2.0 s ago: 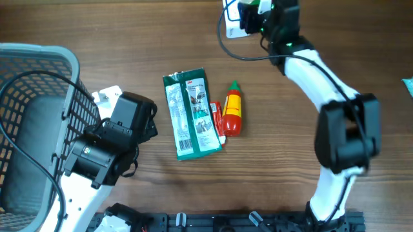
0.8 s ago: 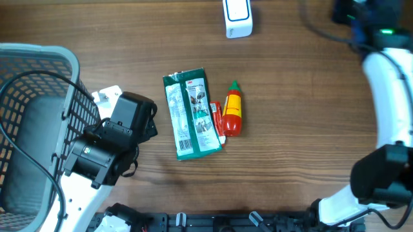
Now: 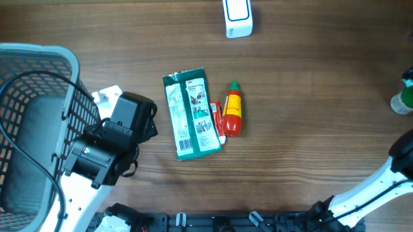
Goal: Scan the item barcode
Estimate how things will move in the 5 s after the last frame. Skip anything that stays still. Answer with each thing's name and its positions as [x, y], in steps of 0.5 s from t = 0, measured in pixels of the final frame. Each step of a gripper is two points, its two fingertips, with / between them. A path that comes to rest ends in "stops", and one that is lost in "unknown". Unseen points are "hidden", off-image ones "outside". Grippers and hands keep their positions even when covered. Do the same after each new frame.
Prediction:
red sauce bottle with yellow label: [232, 111] [232, 111] [232, 111] [233, 111] [243, 106] [251, 99] [253, 59] [259, 12] [268, 8] [263, 9] [244, 5]
robot's right gripper: [412, 75]/outside [308, 41]/[335, 62] [220, 112]/[249, 121] [222, 121]/[246, 126] [231, 121]/[245, 126] [242, 123]/[254, 118] [256, 93]/[274, 83] [257, 25]/[274, 13] [251, 11]/outside [252, 8]/outside [222, 8]/outside

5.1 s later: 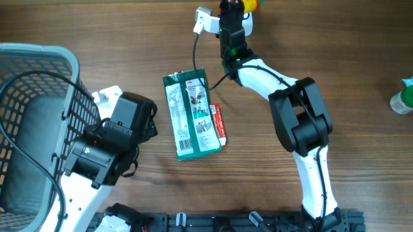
red sauce bottle with yellow label: [240, 5] [339, 14] [389, 66] stops
green 3M glove packet: [192, 114] [192, 114] [192, 114] [192, 114] [192, 114] [184, 120] [182, 122] [182, 123] [182, 123] [182, 123] [170, 130]
robot's right gripper: [227, 8]/outside [338, 18]/[354, 3] [378, 45]/outside [232, 38]/[262, 34] [184, 102]/[210, 95] [193, 100]/[194, 100] [198, 76]/[198, 76] [222, 83]/[222, 83] [224, 87]/[224, 87] [186, 116]/[207, 114] [187, 141]/[187, 141]

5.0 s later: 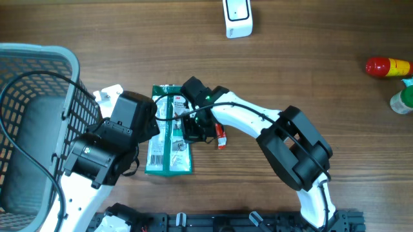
green 3M glove packet: [170, 130] [204, 112] [218, 113] [218, 118] [212, 133] [207, 148] [206, 151] [206, 150] [209, 138] [216, 109] [223, 79]
robot's left gripper: [107, 127]/[144, 115] [123, 121]/[158, 110] [150, 102]/[176, 83] [195, 85]/[209, 73] [199, 85]/[212, 74] [185, 75]/[197, 64] [121, 106]/[140, 80] [117, 109]/[136, 83] [117, 112]/[136, 86] [118, 121]/[138, 95] [118, 121]/[138, 94]
robot's right gripper: [187, 141]/[187, 141] [213, 116]/[213, 116] [230, 118]/[231, 118] [231, 116]/[231, 116] [235, 93]/[235, 92] [247, 100]/[263, 99] [201, 160]/[228, 143] [205, 181]/[221, 167] [204, 154]/[205, 154] [227, 100]/[227, 100] [226, 88]/[226, 89]

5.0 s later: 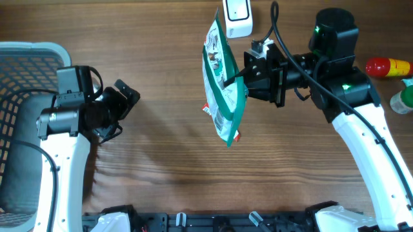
small jar with green lid: [403, 101] [403, 101] [403, 101] [403, 101] hidden hidden [410, 115] stops
red sauce bottle with yellow label: [391, 66] [391, 66] [391, 66] [391, 66] [392, 69] [401, 76] stops
green 3M glove packet: [223, 79] [226, 50] [230, 15] [246, 35] [354, 66] [374, 59] stops
red stick sachet: [221, 122] [221, 122] [221, 122] [221, 122] [221, 122] [221, 122] [221, 122] [221, 122] [222, 118] [216, 106] [201, 113]
robot's left gripper: [118, 121]/[138, 94] [114, 113]/[133, 87] [108, 106]/[127, 80] [106, 107]/[126, 81] [105, 107]/[125, 81] [106, 108]/[126, 81] [106, 108]/[126, 82] [106, 110]/[126, 84] [107, 112]/[127, 86] [111, 113]/[130, 87] [114, 113]/[133, 87]
robot's right gripper: [226, 88]/[226, 89] [256, 75]/[257, 76] outside [250, 20]/[251, 21] [361, 54]/[361, 55] [368, 33]/[392, 54] [225, 109]/[248, 108] [224, 127]/[238, 126] [228, 133]/[228, 133] [220, 112]/[221, 112] [213, 110]/[213, 110]

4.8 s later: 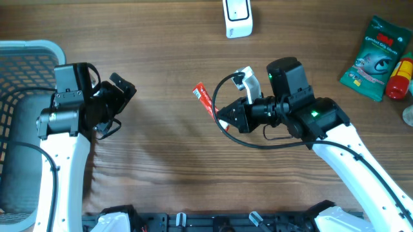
red stick sachet: [211, 107] [187, 122] [219, 122] [219, 122] [219, 122] [214, 112] [202, 98] [200, 93] [211, 78] [226, 54] [246, 11]
robot's right gripper: [218, 115]/[218, 114] [206, 128]/[206, 127] [225, 80]/[226, 80] [218, 93]/[230, 101] [221, 118]/[231, 132] [225, 122]/[226, 122] [197, 97]/[197, 97] [198, 91]/[197, 91] [194, 85]/[194, 85] [234, 52]/[234, 53] outside

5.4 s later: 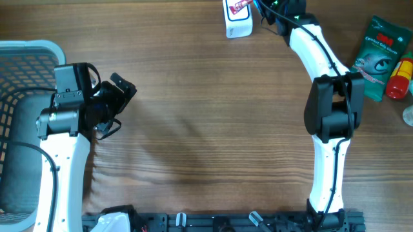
red stick sachet: [247, 1] [295, 18] [342, 36] [390, 53] stops
robot's right gripper: outside [334, 9]/[334, 9] outside outside [378, 57]/outside [383, 110]/outside [388, 153]/outside [395, 143]/outside [324, 123]/[373, 113] [311, 115]/[348, 108] [303, 117]/[335, 118]

